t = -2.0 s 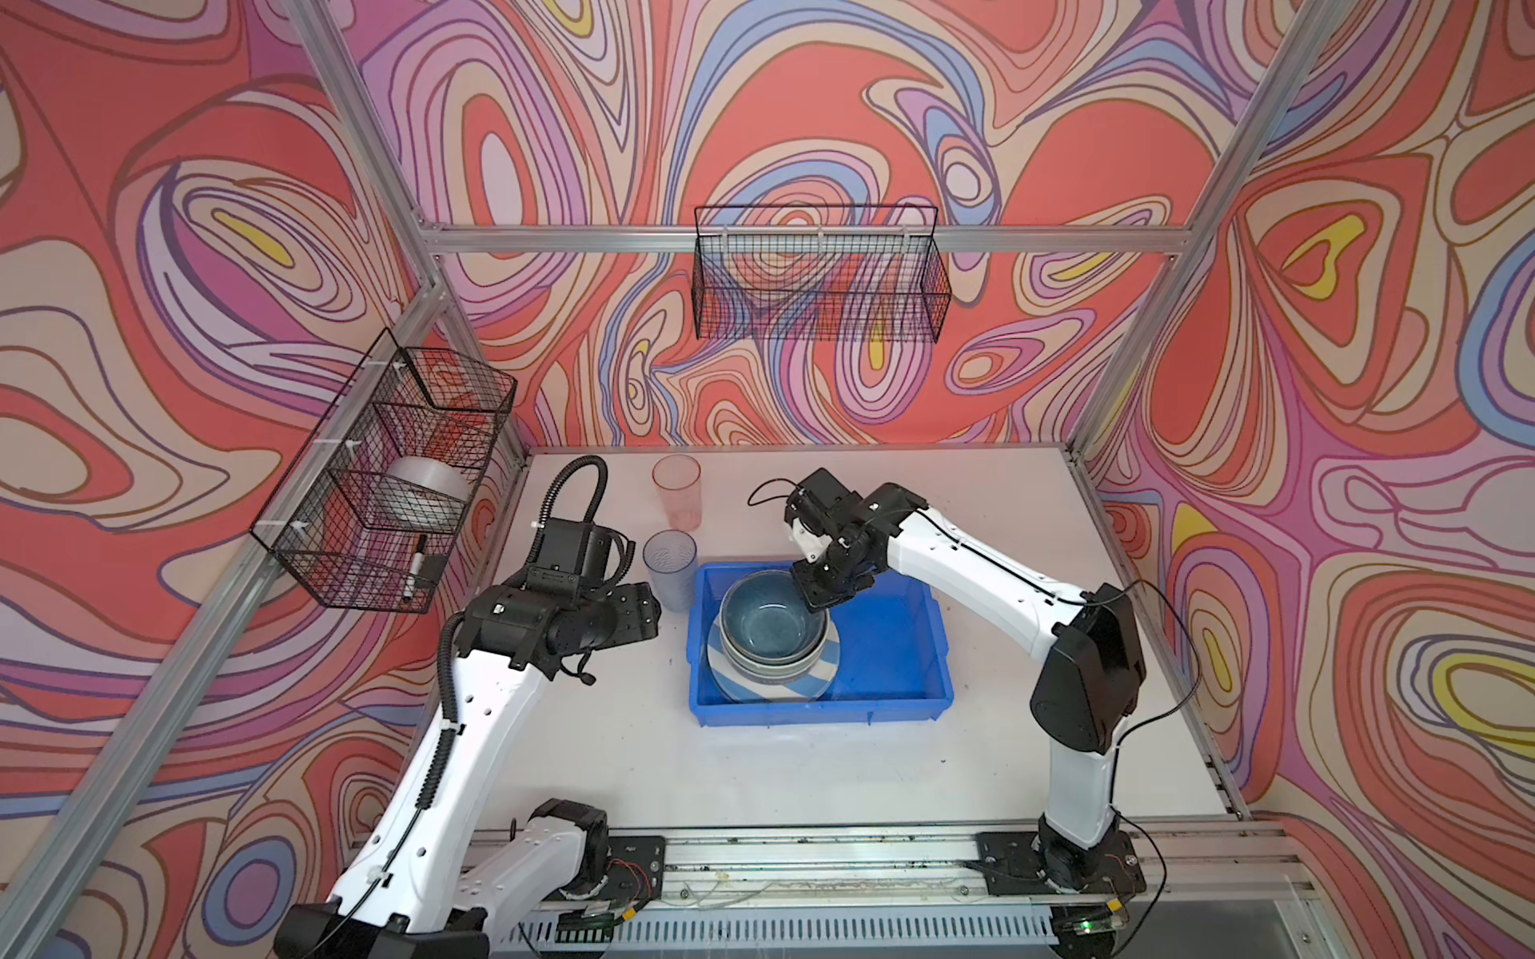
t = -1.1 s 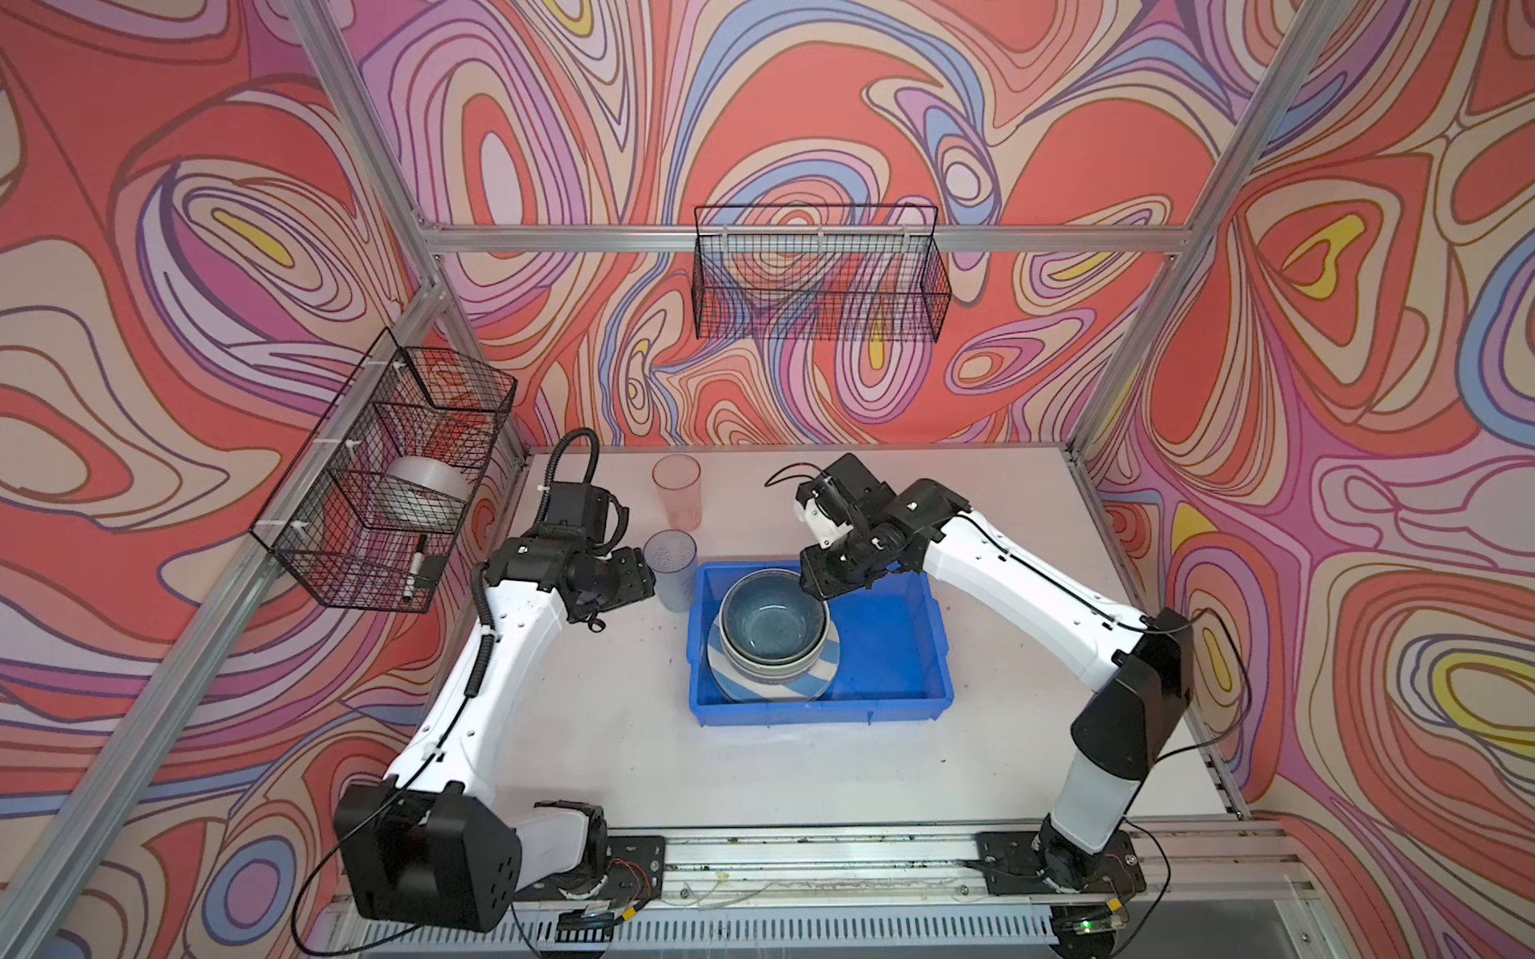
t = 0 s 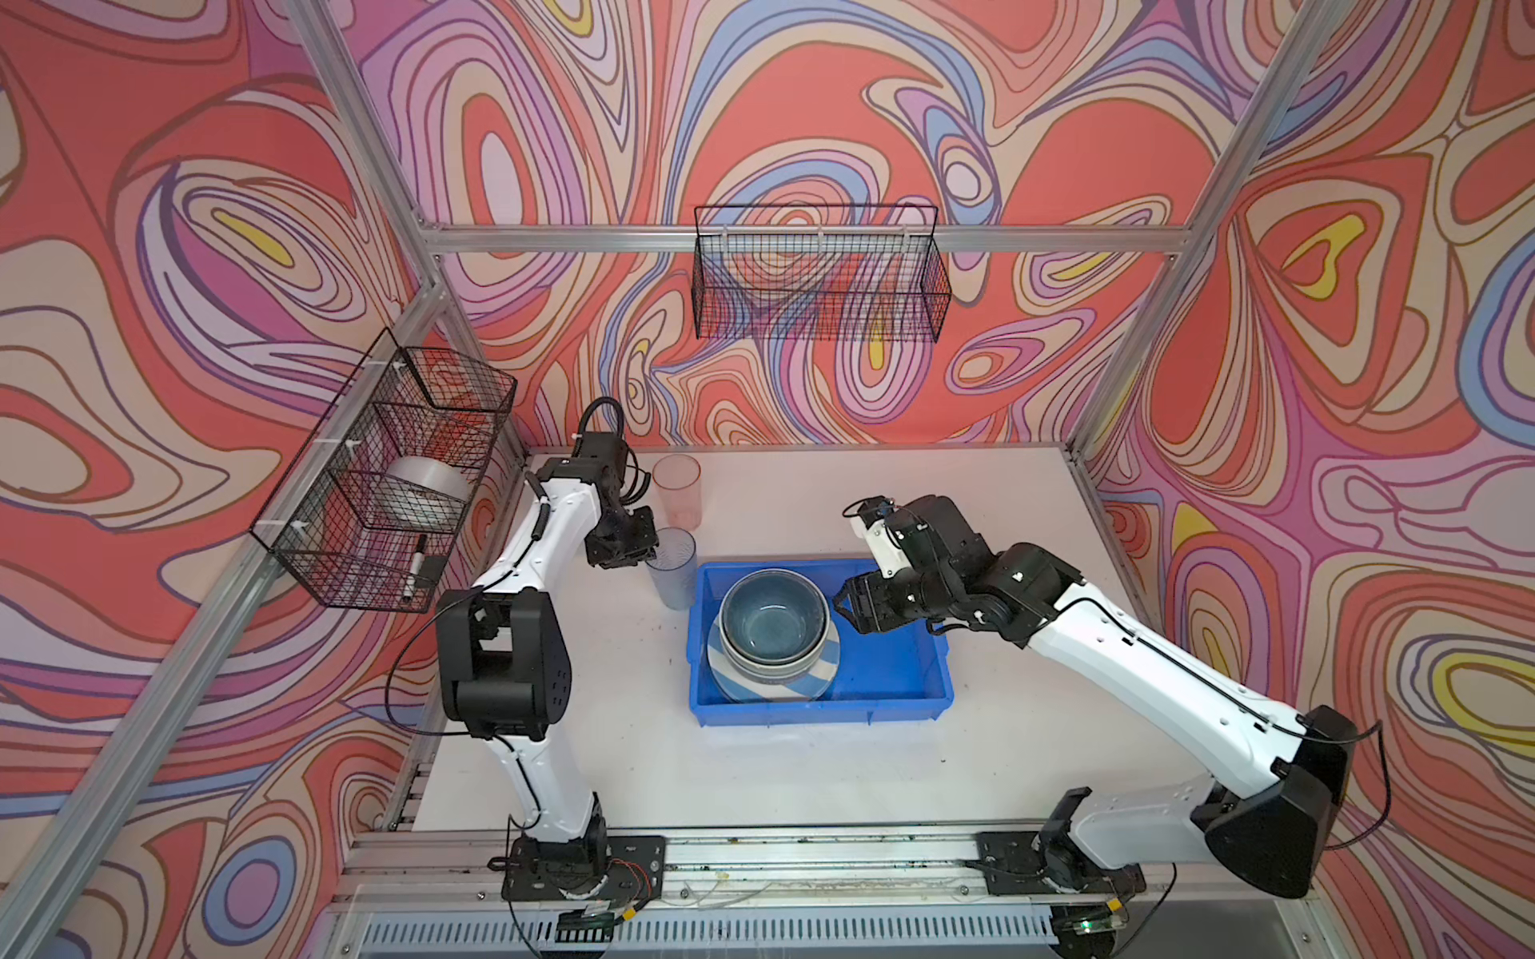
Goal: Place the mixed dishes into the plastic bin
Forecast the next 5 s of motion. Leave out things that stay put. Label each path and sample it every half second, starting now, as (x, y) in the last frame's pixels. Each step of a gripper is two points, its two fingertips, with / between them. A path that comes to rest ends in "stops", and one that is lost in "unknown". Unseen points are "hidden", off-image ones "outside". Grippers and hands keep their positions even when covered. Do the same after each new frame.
clear bluish cup: (672, 568) (673, 566) (670, 549) (681, 528) (724, 530) (750, 532) (762, 533) (769, 538) (855, 540) (889, 568) (895, 587)
robot's left gripper: (641, 557)/(651, 553) (651, 559)/(652, 559) (642, 547)/(643, 547) (658, 533)/(658, 533) (689, 529)/(690, 529) (717, 523)/(718, 523) (739, 516)/(740, 516) (723, 540)/(736, 540) (662, 563)/(704, 560) (654, 567)/(698, 563) (652, 576)/(697, 573)
robot's right gripper: (836, 603)/(873, 591) (834, 603)/(870, 591) (822, 596)/(852, 586) (758, 548)/(786, 535) (747, 526)/(775, 514) (749, 521)/(775, 513) (779, 527)/(781, 526) (794, 531)/(796, 530) (901, 527)/(905, 526) (925, 579)/(928, 578) (921, 580)/(924, 580)

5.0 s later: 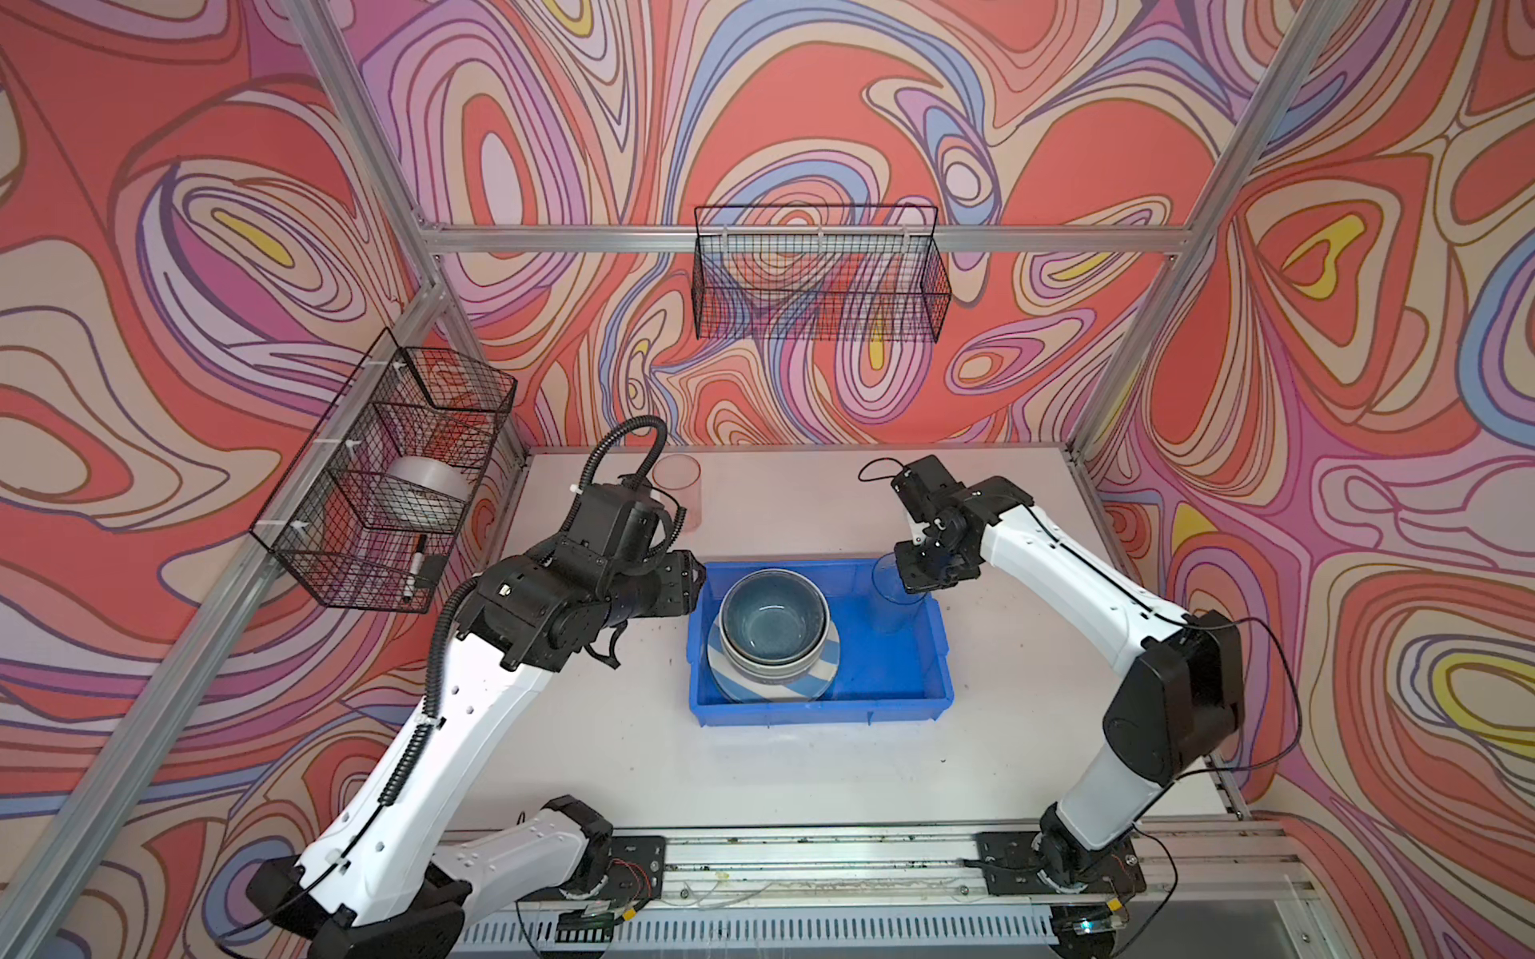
clear pink cup: (679, 491) (679, 491) (679, 491) (679, 491) (679, 491) (679, 491) (676, 495) (675, 498) (683, 502) (693, 535) (716, 546)
robot's left gripper: (652, 576)/(697, 573) (649, 578)/(694, 575) (637, 575)/(680, 568) (631, 516)/(657, 507) (649, 466)/(669, 460) (651, 481)/(665, 476) (661, 499)/(661, 499) (644, 493)/(644, 493) (671, 515)/(671, 514) (668, 538)/(669, 538) (689, 545)/(690, 545)
robot's right gripper: (921, 580)/(924, 580) (920, 576)/(923, 576) (912, 573)/(932, 570) (909, 540)/(955, 535) (904, 559)/(946, 553) (906, 569)/(947, 563) (900, 567)/(937, 562) (854, 561)/(887, 552) (723, 531)/(759, 513) (710, 526)/(747, 510) (724, 527)/(741, 520)

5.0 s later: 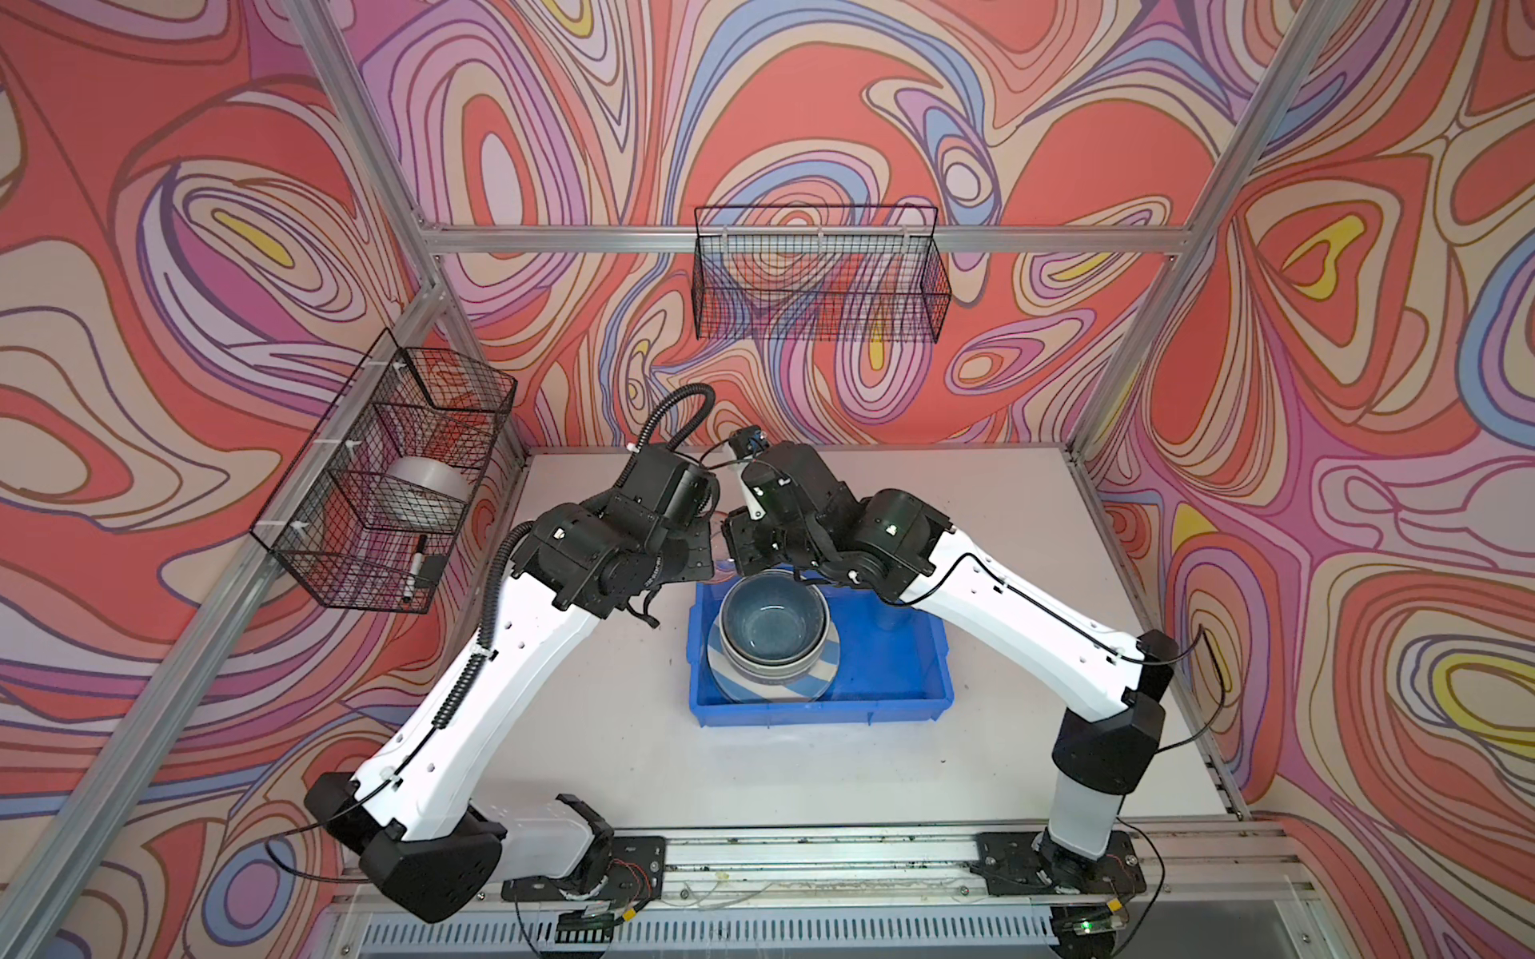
clear pink cup: (717, 547) (724, 554) (787, 558) (871, 621) (920, 659) stops
robot's left gripper: (690, 545)/(690, 545) (699, 546)/(705, 545) (660, 551)/(708, 545) (598, 548)/(667, 533) (596, 553)/(664, 539) (578, 575)/(643, 560) (576, 572)/(639, 557) (574, 573)/(637, 558) (577, 570)/(639, 558) (588, 586)/(647, 581) (588, 578)/(646, 576)
robot's right gripper: (727, 527)/(741, 521) (744, 534)/(751, 531) (828, 542)/(831, 541) (926, 634)/(930, 633) (969, 654)/(973, 653) (948, 655)/(951, 655) (940, 657)/(943, 656) (934, 662)/(949, 660) (920, 580)/(987, 573) (1014, 566)/(1075, 586) (994, 558)/(1051, 573)

